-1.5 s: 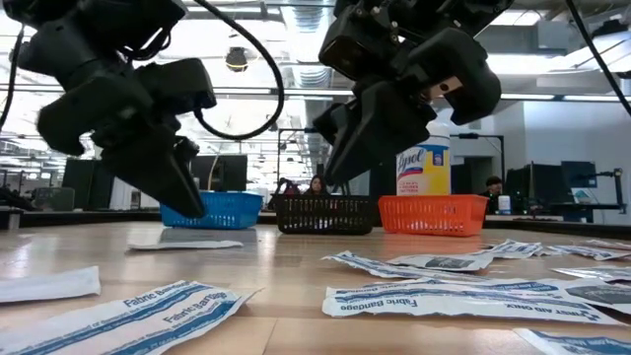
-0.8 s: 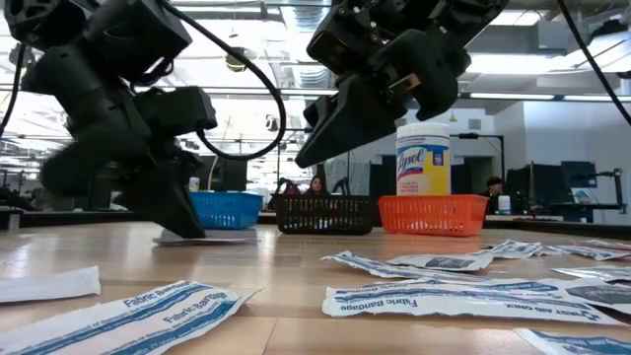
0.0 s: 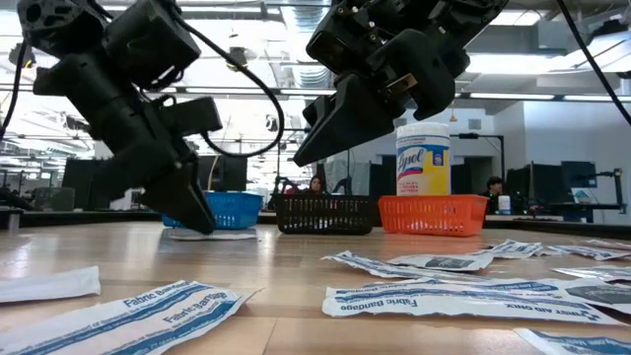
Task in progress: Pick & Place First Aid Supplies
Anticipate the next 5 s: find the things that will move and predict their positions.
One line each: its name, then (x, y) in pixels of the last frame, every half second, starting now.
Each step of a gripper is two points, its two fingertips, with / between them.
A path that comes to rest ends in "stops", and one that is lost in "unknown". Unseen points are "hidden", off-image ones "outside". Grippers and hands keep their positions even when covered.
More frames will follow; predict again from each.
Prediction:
white wrapped bandage: (211, 236) (218, 213) (226, 189) (219, 182) hidden hidden hidden hidden hidden hidden hidden
white wrapped bandage: (41, 287) (41, 287) (41, 287) (41, 287) (41, 287) (41, 287) (41, 287) (42, 286) (144, 220) (226, 168) hidden
robot's left gripper: (211, 225)/(208, 229) (205, 253)/(203, 255) (233, 187)/(233, 187) (207, 179)/(208, 180) (237, 167)/(237, 165) (143, 99)/(105, 80) (131, 221)/(77, 216) (105, 292)/(43, 297) (140, 286)/(138, 286) (242, 147)/(242, 147) (209, 184)/(209, 184)
robot's right gripper: (303, 158)/(298, 160) (303, 158)/(298, 160) (302, 157)/(297, 159) (298, 153)/(294, 155) (298, 153)/(294, 155) (297, 152)/(292, 154) (297, 152)/(292, 154) (307, 166)/(302, 167) (309, 170)/(304, 172) (304, 165)/(299, 166) (304, 164)/(299, 166)

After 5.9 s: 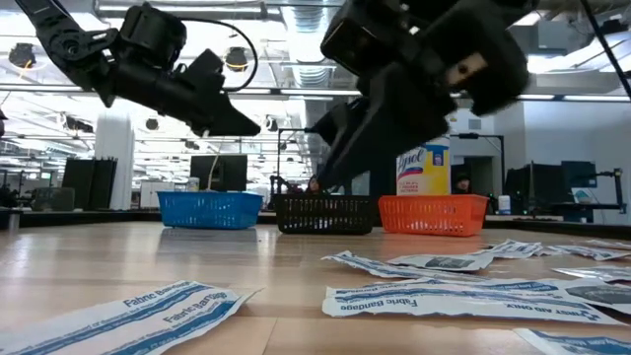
blue-striped wrapped bandage: (397, 269) (398, 268) (363, 236) (322, 198) (299, 174) (294, 171) (293, 176) (287, 180) (282, 174) stops
robot's left gripper: (256, 134)/(258, 132) (256, 132)/(259, 130) (256, 133)/(258, 131) (261, 114)/(257, 107) (258, 135)/(257, 126) (284, 161)/(284, 152) (287, 163)/(287, 163) (282, 172)/(282, 172) (275, 164)/(275, 165) (276, 161)/(276, 161) (275, 169)/(275, 169)
robot's right gripper: (339, 179)/(324, 185) (366, 263)/(331, 254) (342, 309)/(340, 307) (277, 190)/(277, 190) (292, 145)/(292, 145) (291, 144)/(291, 143) (292, 146)/(293, 145) (284, 147)/(292, 137) (261, 143)/(273, 133) (267, 158)/(278, 152) (270, 154)/(273, 152)

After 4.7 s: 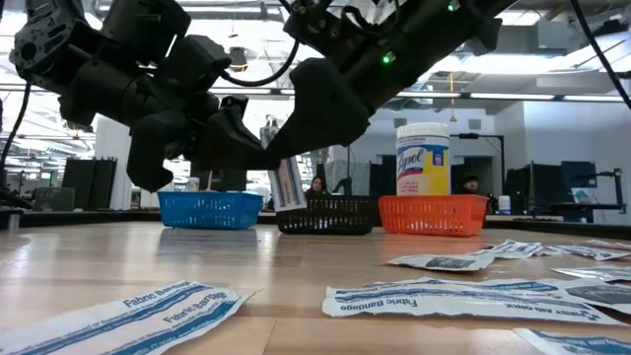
blue-striped wrapped bandage: (284, 170) (280, 177) (280, 177) (281, 175) (283, 171) (283, 170) (284, 170) (281, 176) (280, 177) (235, 147) (213, 156)
robot's left gripper: (278, 162)/(278, 162) (275, 169)/(275, 169) (276, 169)/(275, 169) (276, 168)/(276, 169) (279, 162)/(279, 162) (279, 162)/(279, 162) (278, 164)/(278, 164) (275, 171)/(275, 171) (275, 171)/(275, 171) (243, 103)/(243, 103) (192, 169)/(193, 169)
robot's right gripper: (268, 157)/(276, 152) (271, 154)/(272, 153) (277, 116)/(277, 116) (283, 125)/(286, 119) (281, 156)/(290, 150) (279, 150)/(283, 147) (281, 149)/(281, 149) (283, 143)/(283, 143) (299, 107)/(299, 107) (315, 94)/(315, 94) (315, 98)/(315, 98)

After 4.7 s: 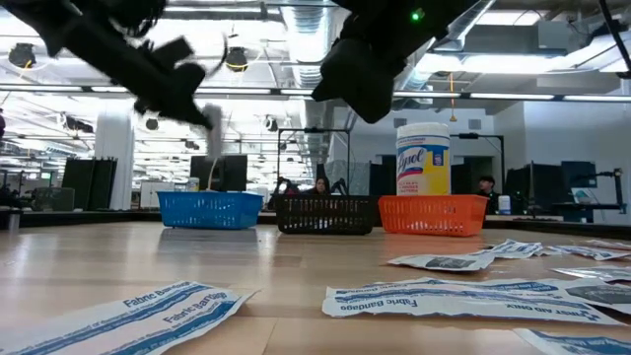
blue-striped wrapped bandage: (213, 133) (212, 171) (212, 201) hidden hidden hidden hidden hidden hidden hidden hidden
blue-striped wrapped bandage: (507, 250) (507, 250) (507, 250) (507, 250) (507, 250) (507, 250) (510, 250) (498, 250) (472, 250) (354, 242) (325, 241)
small foil packet: (537, 250) (537, 250) (537, 250) (537, 250) (537, 250) (537, 250) (537, 250) (518, 250) (486, 249) (478, 248) (478, 248)
robot's left gripper: (212, 126)/(212, 126) (191, 189)/(192, 188) (207, 190)/(212, 188) (228, 150)/(230, 144) (238, 100)/(233, 88) (240, 100)/(236, 89) (241, 99)/(236, 88) (243, 94)/(239, 83) (243, 94)/(239, 82) (244, 89)/(240, 77) (261, 139)/(258, 127)
robot's right gripper: (316, 97)/(316, 97) (315, 99)/(315, 99) (315, 99)/(316, 99) (336, 81)/(336, 81) (440, 149)/(440, 149) (454, 174)/(457, 176) (511, 235)/(517, 235) (501, 250)/(505, 249) (493, 248)/(493, 248) (376, 165)/(376, 165) (323, 187)/(323, 187)

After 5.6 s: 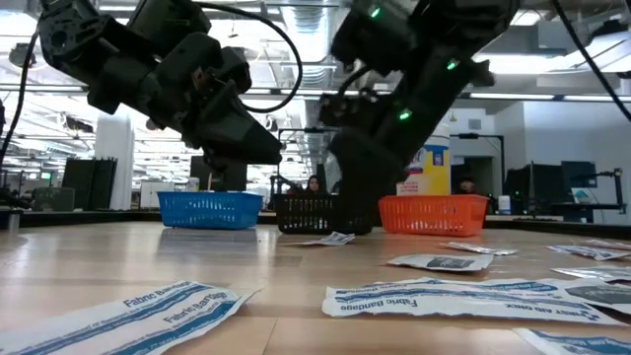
blue-striped wrapped bandage: (323, 241) (321, 237) (308, 214) (297, 195) (294, 190) (291, 185) (286, 183) (281, 182) (273, 177) (274, 177) (272, 171)
robot's left gripper: (278, 158)/(276, 147) (278, 155)/(276, 144) (277, 154)/(275, 143) (274, 188)/(273, 180) (277, 183)/(277, 173) (278, 185)/(280, 174) (278, 182)/(279, 169) (281, 176)/(282, 163) (281, 170)/(280, 165) (280, 170)/(280, 169) (276, 168)/(276, 168)
robot's right gripper: (331, 226)/(337, 222) (340, 242)/(341, 241) (316, 209)/(316, 208) (293, 168)/(293, 168) (297, 172)/(297, 172) (296, 161)/(296, 161) (302, 167)/(302, 167) (294, 165)/(294, 165) (287, 157)/(287, 157) (292, 148)/(295, 143) (293, 131)/(301, 128)

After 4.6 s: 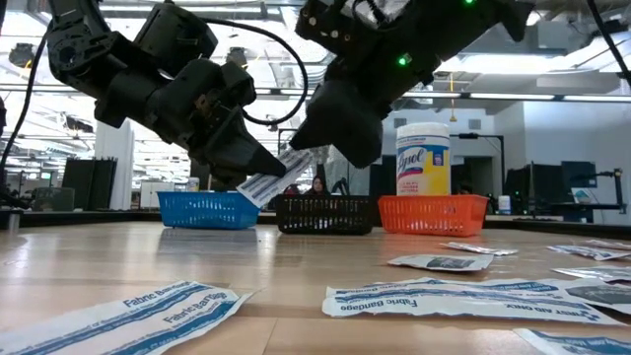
blue-striped wrapped bandage: (275, 177) (271, 169) (274, 164) (274, 163) (273, 168) (278, 163) (268, 181) (265, 184) (270, 175) (273, 170) (273, 170)
robot's left gripper: (281, 171)/(281, 170) (274, 165)/(274, 165) (280, 156)/(280, 156) (279, 158)/(279, 158) (277, 162)/(277, 162) (276, 165)/(275, 165) (273, 169)/(273, 169) (270, 179)/(270, 179) (274, 169)/(274, 169) (277, 163)/(277, 163) (278, 162)/(277, 162)
robot's right gripper: (294, 145)/(298, 138) (293, 134)/(301, 133) (289, 149)/(296, 151) (292, 150)/(293, 150) (301, 156)/(301, 156) (306, 149)/(306, 149) (317, 147)/(317, 147) (325, 118)/(325, 118) (308, 162)/(309, 159) (280, 141)/(285, 140) (286, 145)/(287, 145)

